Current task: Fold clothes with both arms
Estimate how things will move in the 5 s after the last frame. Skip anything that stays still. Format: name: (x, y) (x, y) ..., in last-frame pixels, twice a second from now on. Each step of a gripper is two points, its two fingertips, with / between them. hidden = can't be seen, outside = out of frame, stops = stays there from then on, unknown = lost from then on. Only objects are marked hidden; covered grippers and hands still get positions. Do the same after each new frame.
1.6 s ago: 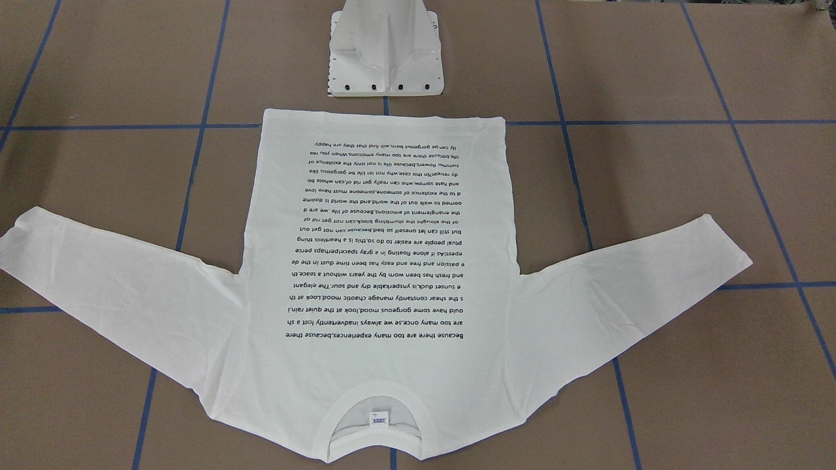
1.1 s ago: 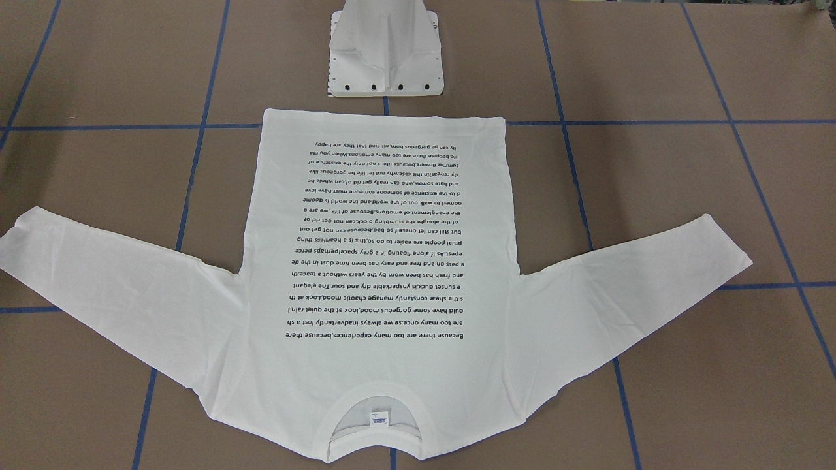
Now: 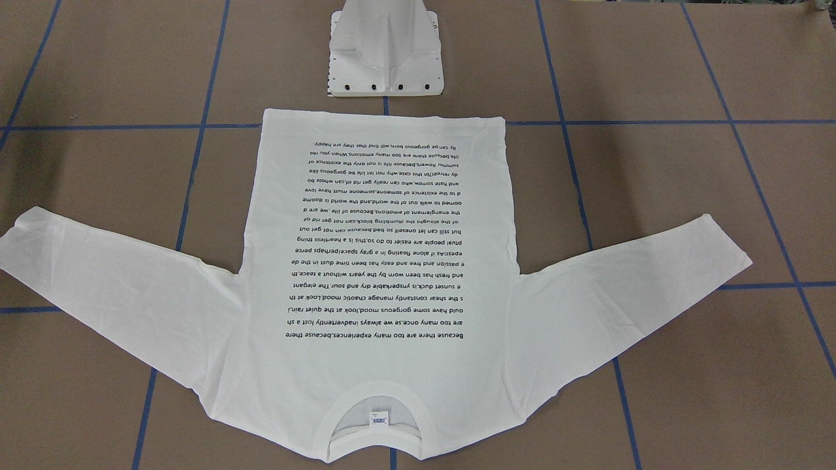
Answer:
white long-sleeved shirt with black text: (378, 289) (378, 289) (378, 289) (378, 289) (378, 289) (378, 289) (378, 289) (378, 289) (378, 287) (388, 288) (401, 289)
robot's right gripper: outside outside (25, 244)/outside (25, 242)/outside (24, 242)/outside (32, 244)/(3, 249) (26, 244)/(20, 246) (19, 247)/(19, 247) (36, 234)/(35, 234) (102, 245)/(102, 245) (254, 259)/(254, 259)

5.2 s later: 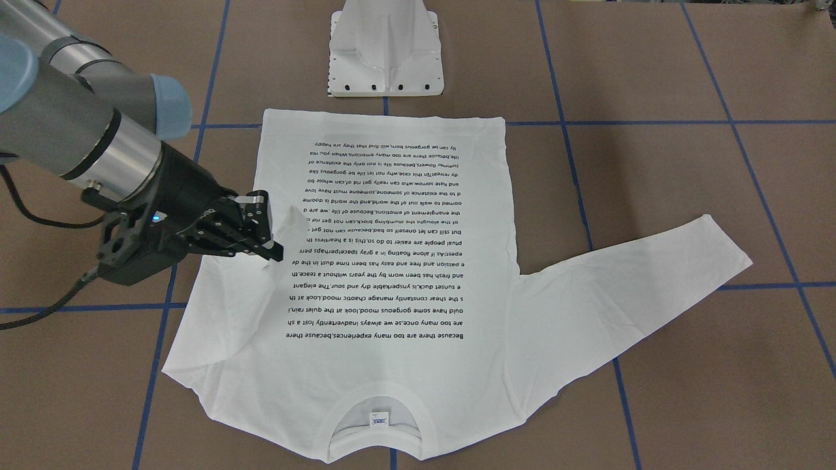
robot's left gripper: outside outside outside outside outside outside outside outside outside outside (832, 213)/(789, 210)
robot's right gripper: (298, 252)/(297, 253) (409, 233)/(408, 233) (435, 240)/(434, 241) (457, 228)/(456, 228) (470, 208)/(469, 208) (472, 210)/(472, 211) (491, 239)/(490, 239) (503, 237)/(496, 240) (518, 227)/(480, 242) (466, 238)/(417, 250) (350, 247)/(297, 257)

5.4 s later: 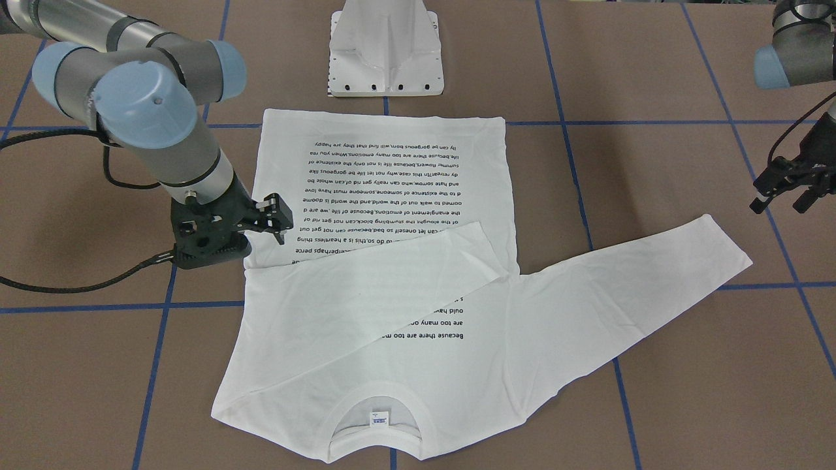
robot's left gripper: (793, 212)/(752, 212) (786, 217)/(745, 220) (782, 234)/(741, 238) (762, 239)/(721, 242) (753, 237)/(713, 240) (753, 239)/(716, 243) (750, 241)/(716, 244) (745, 241)/(713, 244) (739, 242)/(712, 244) (729, 244)/(717, 244) (717, 243)/(716, 243)
robot's right gripper: (268, 239)/(213, 250) (217, 223)/(162, 234) stops

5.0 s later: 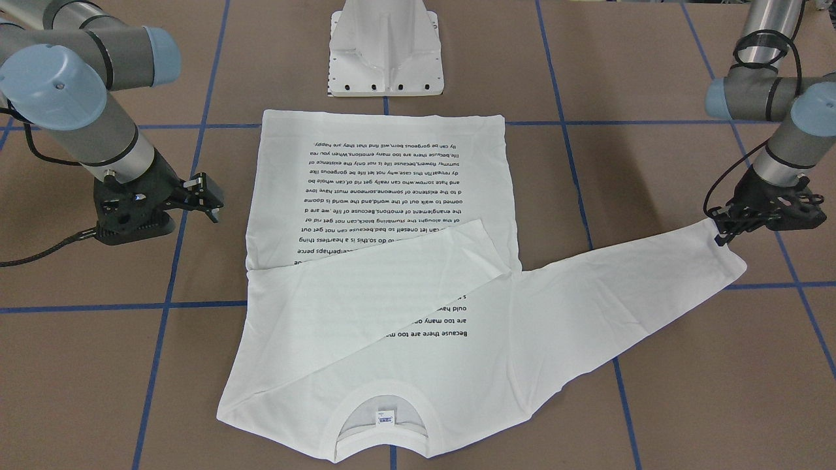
white long-sleeved shirt with black text: (419, 290) (410, 290) (400, 290) (391, 289) (385, 288) stops
robot's left gripper: (716, 242)/(715, 242) (682, 233)/(681, 233) (600, 224)/(599, 224) (483, 221)/(482, 221) (409, 185)/(408, 185) (375, 170)/(373, 170) (358, 205)/(357, 204) (341, 235)/(340, 235) (327, 219)/(326, 219) (318, 207)/(317, 207) (318, 203)/(306, 201)
robot's right gripper: (214, 219)/(160, 230) (198, 211)/(144, 221) (169, 201)/(116, 211) (148, 199)/(95, 209) (145, 200)/(92, 210) (144, 202)/(91, 211) (142, 203)/(88, 212) stops

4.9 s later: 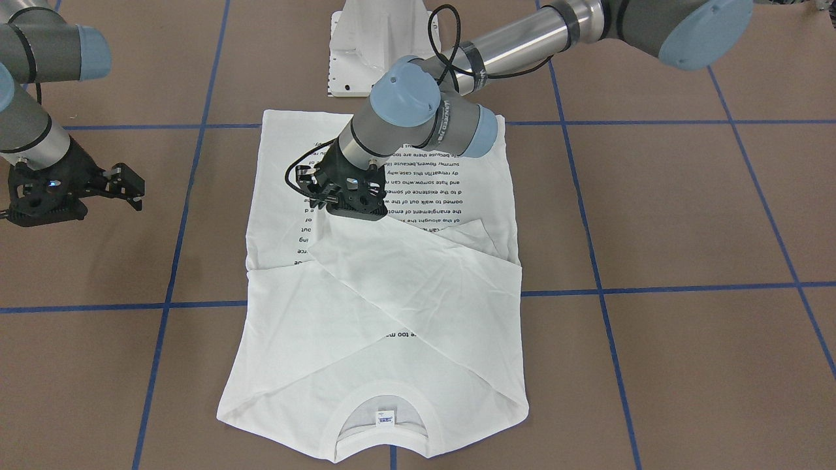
robot's left gripper: (315, 204)/(313, 204) (326, 201)/(290, 192) (365, 207)/(321, 198) (431, 193)/(387, 185) (497, 156)/(452, 146) (515, 140)/(469, 131) stops
robot's right gripper: (138, 207)/(85, 215) (140, 210)/(87, 218) (156, 210)/(104, 218) (221, 185)/(174, 190) (272, 140)/(230, 145) (292, 120)/(253, 121) (289, 121)/(253, 122) (284, 124)/(256, 124) stops

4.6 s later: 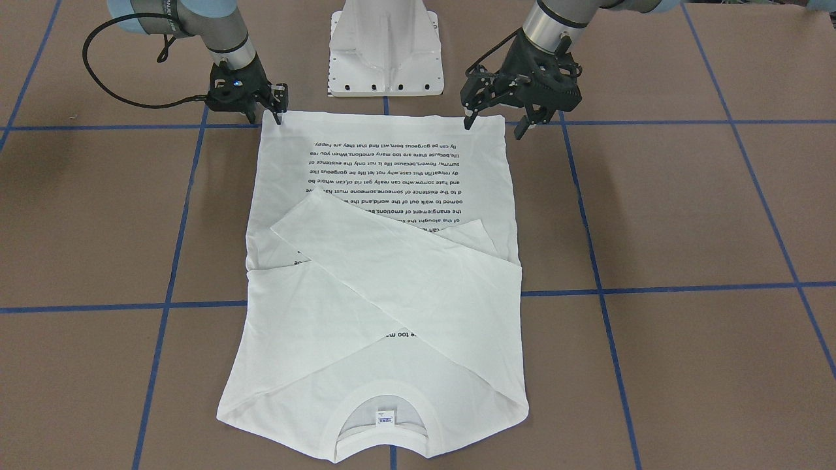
robot's left gripper: (514, 137)/(468, 127) (514, 137)/(468, 127) (513, 137)/(467, 127) (514, 138)/(468, 129) (508, 122)/(468, 121) (516, 118)/(481, 120) (518, 124)/(487, 127) (513, 120)/(486, 123) stops
robot's right gripper: (279, 123)/(254, 122) (277, 122)/(259, 122) (273, 121)/(265, 121) (273, 117)/(272, 117) (275, 112)/(274, 112) (274, 113)/(273, 113) stops

